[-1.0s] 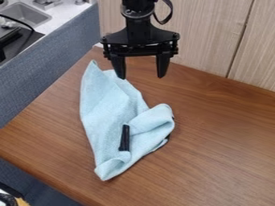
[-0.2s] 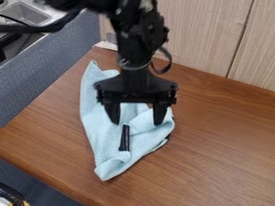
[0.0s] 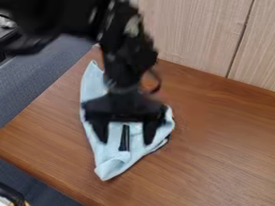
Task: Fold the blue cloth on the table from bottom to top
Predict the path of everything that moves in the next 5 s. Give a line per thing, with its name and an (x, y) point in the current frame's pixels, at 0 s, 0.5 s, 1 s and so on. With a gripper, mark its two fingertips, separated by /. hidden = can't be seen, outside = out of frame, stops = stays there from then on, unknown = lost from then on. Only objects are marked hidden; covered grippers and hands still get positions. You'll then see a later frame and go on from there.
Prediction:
light blue cloth: (120, 122) (120, 122) (120, 122) (123, 122) (126, 122) (132, 109) (130, 102) (123, 101) (115, 100) (111, 100) (112, 98)
small black stick: (125, 138) hidden hidden hidden hidden hidden hidden hidden hidden hidden (93, 79)
black robot gripper: (104, 143)/(147, 144) (91, 172)/(133, 174) (96, 181)/(133, 183) (107, 179)/(127, 180) (119, 177)/(127, 178) (135, 118)/(143, 117) (128, 84)/(136, 82) (120, 92)/(127, 91) (111, 100)/(124, 98) (103, 99)/(131, 95) (105, 86)/(137, 81)

